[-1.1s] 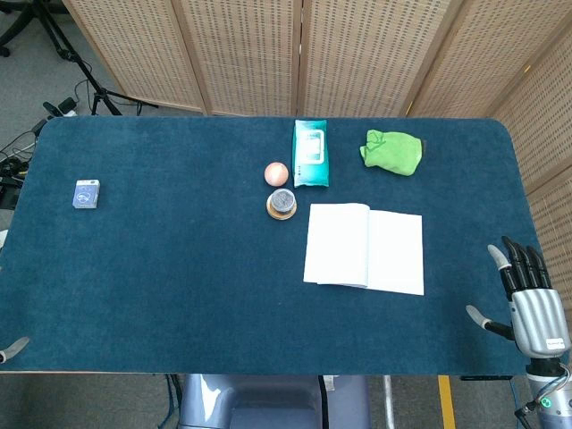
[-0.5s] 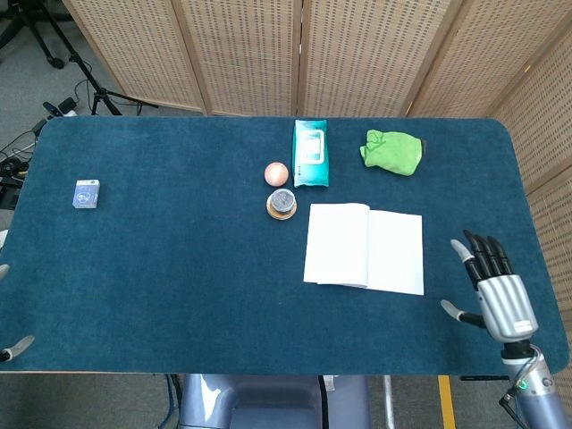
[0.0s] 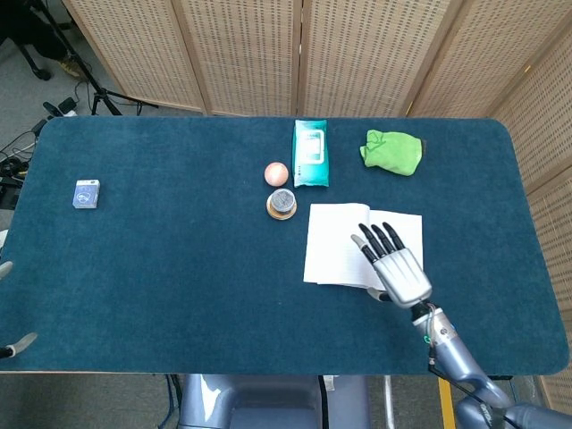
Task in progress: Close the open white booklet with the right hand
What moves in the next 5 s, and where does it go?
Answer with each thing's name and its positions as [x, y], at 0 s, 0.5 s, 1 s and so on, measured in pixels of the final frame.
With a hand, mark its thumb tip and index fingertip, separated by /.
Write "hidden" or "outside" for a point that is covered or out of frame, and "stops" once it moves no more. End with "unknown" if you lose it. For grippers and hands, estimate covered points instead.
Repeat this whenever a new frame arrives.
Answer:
white booklet with yellow-edged cover: [365, 248] [365, 248] [365, 248] [365, 248] [365, 248] [365, 248] [365, 248] [365, 244] [368, 239] [380, 235] [400, 229]
left robot hand: [36, 334]/[12, 263] [36, 335]/[12, 264] [33, 335]/[7, 263] [30, 335]/[4, 263] [28, 334]/[2, 263] stops
right robot hand: [368, 290]/[352, 236] [345, 290]/[326, 240] [337, 290]/[317, 243] [336, 285]/[314, 242] [334, 282]/[312, 241] [333, 280]/[311, 239] [332, 277]/[311, 237] [331, 268]/[311, 235] [333, 259]/[317, 232] [349, 255]/[337, 225] [382, 251]/[378, 220]

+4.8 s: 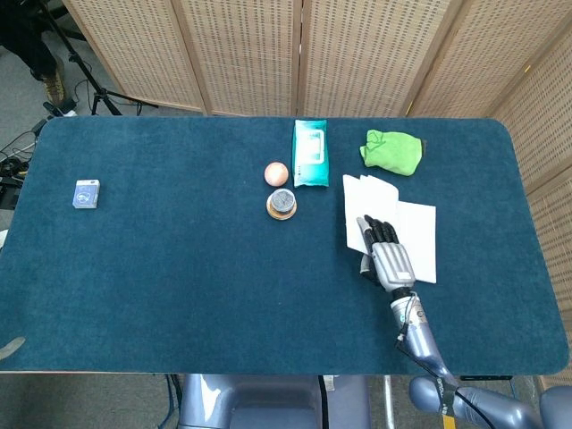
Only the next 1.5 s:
white booklet with yellow-edged cover: [391, 230] [414, 227] [416, 231] [418, 232]
right robot hand: [366, 252]/[358, 218] [406, 250]/[407, 222] [429, 248]/[455, 208] [445, 262]/[473, 210]

